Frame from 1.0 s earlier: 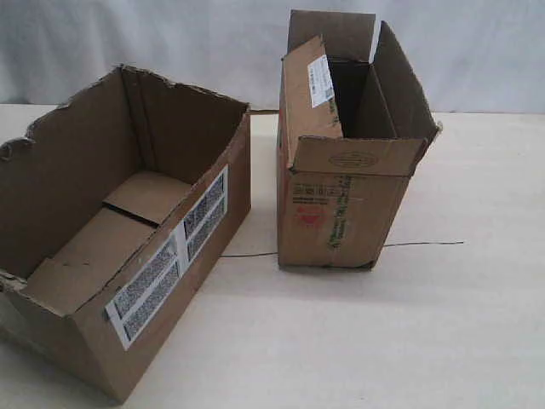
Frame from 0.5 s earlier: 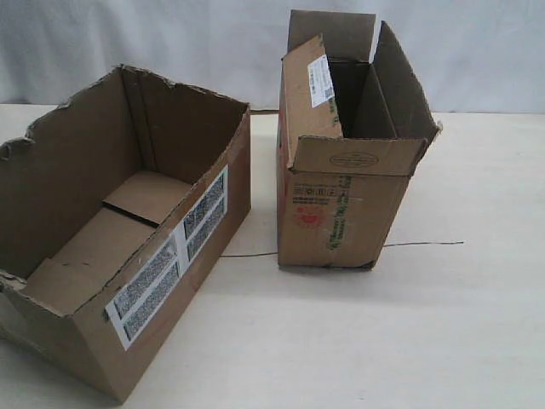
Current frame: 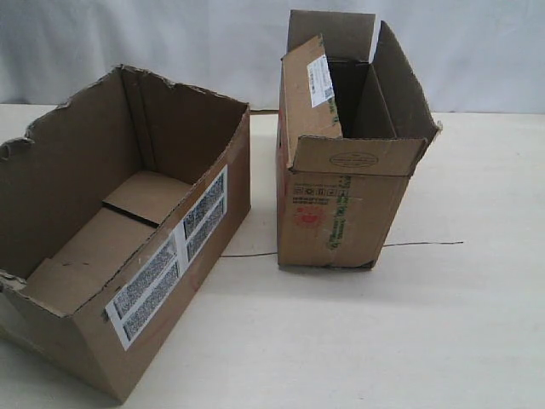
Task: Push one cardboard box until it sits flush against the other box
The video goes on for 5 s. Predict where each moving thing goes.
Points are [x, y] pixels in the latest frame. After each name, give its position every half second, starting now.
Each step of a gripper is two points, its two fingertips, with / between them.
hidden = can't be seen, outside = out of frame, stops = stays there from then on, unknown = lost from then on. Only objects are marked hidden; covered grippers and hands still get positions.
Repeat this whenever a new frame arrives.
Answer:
wide torn cardboard box: [115, 226] [115, 226] [128, 209] [150, 182] [169, 158] [175, 149] [177, 145] [180, 144] [186, 144] [193, 144] [199, 144]
robot's left gripper: outside outside outside [87, 297]/[87, 297] [178, 231]/[178, 231] [215, 221]/[215, 221] outside [61, 158]/[61, 158] [121, 182]/[121, 182] [133, 162]/[133, 162] [159, 152]/[159, 152]

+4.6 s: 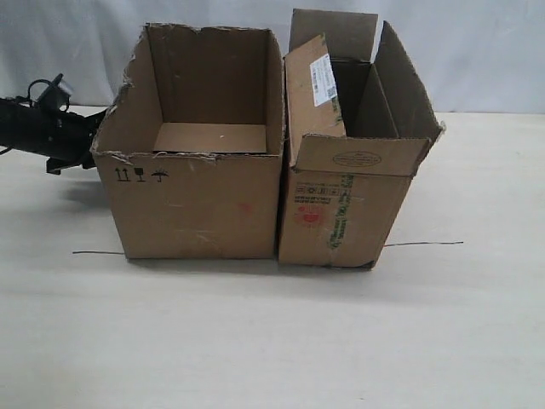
narrow cardboard box with flaps: [351, 144] [359, 145] [366, 146] stops
robot's left gripper: [138, 158]/[138, 158] [157, 153]/[157, 153] [19, 39]/[19, 39] outside outside outside outside outside outside outside outside

